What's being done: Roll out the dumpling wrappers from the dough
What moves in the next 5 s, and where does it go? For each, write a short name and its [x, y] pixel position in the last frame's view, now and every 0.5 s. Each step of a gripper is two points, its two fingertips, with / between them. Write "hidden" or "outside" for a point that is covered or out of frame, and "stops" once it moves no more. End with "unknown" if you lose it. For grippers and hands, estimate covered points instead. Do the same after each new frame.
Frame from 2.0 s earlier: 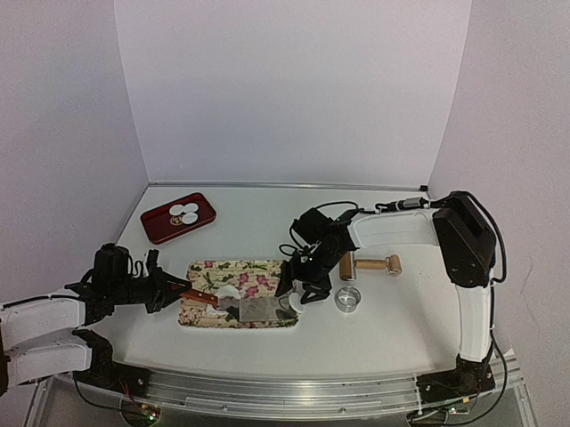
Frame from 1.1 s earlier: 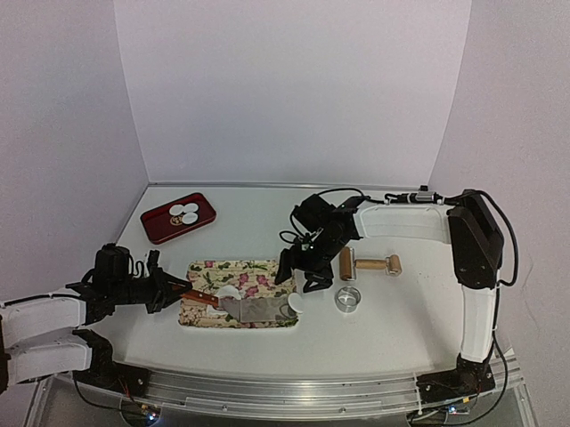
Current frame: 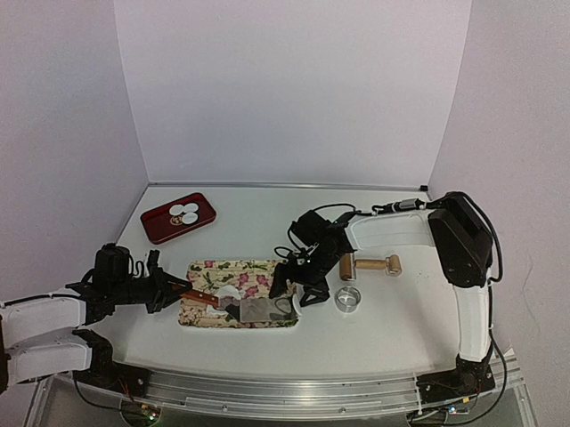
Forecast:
metal spatula with wooden handle: [245, 306] [243, 305] [242, 305] [243, 308] [244, 307] [241, 295] [233, 267] [191, 219] [154, 219] [148, 230] [147, 228]
round white dumpling wrapper: [297, 304] [293, 308] [291, 310] [291, 310] [292, 309] [290, 295] [277, 261] [230, 208] [189, 209] [183, 225] [183, 225]
left gripper: [191, 284]/[181, 296] [190, 282]/[180, 295] [190, 282]/[179, 294] [190, 284]/[179, 296] [190, 283]/[180, 295] [186, 274]/[176, 287] [175, 252]/[167, 265] [141, 209]/[134, 222] [107, 210]/[100, 222] [102, 214]/[94, 226] [101, 214]/[94, 225]
right gripper: [271, 297]/[300, 305] [270, 295]/[300, 305] [271, 294]/[301, 303] [273, 296]/[305, 304] [275, 302]/[306, 310] [282, 284]/[314, 294] [300, 235]/[332, 248] [331, 225]/[363, 239] [356, 224]/[388, 239] [362, 230]/[393, 245] [366, 233]/[397, 248]

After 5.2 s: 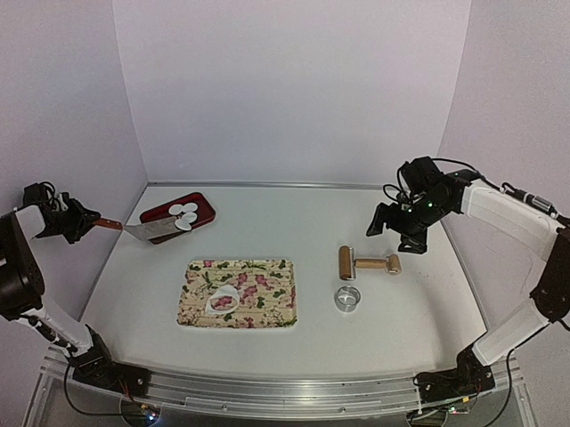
metal spatula with wooden handle: [147, 228] [145, 223] [144, 223] [141, 227] [136, 232] [134, 234] [132, 226] [129, 189] [145, 169] [195, 189] [241, 223]
left gripper: [101, 213]/[94, 225] [100, 212]/[94, 223] [100, 212]/[94, 223] [99, 213]/[92, 225] [97, 217]/[90, 228] [95, 217]/[87, 228] [92, 209]/[85, 220] [89, 177]/[83, 190] [103, 158]/[96, 171] [153, 169]/[145, 181] [202, 195]/[192, 206]

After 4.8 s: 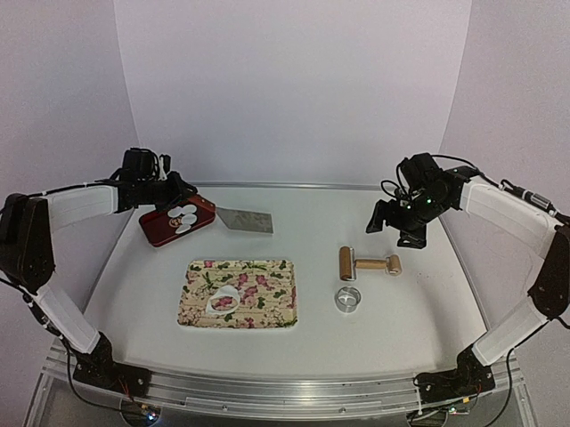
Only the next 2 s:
metal spatula with wooden handle: [236, 217] [246, 231] [248, 236] stops
left gripper: [197, 189]/[187, 199] [205, 209]/[195, 220] [205, 218]/[193, 232] [176, 201]/[172, 219] [129, 174]/[142, 197]
right gripper: [366, 232]/[397, 246] [367, 232]/[398, 245] [367, 234]/[400, 246] [384, 231]/[416, 241] [409, 224]/[439, 231]

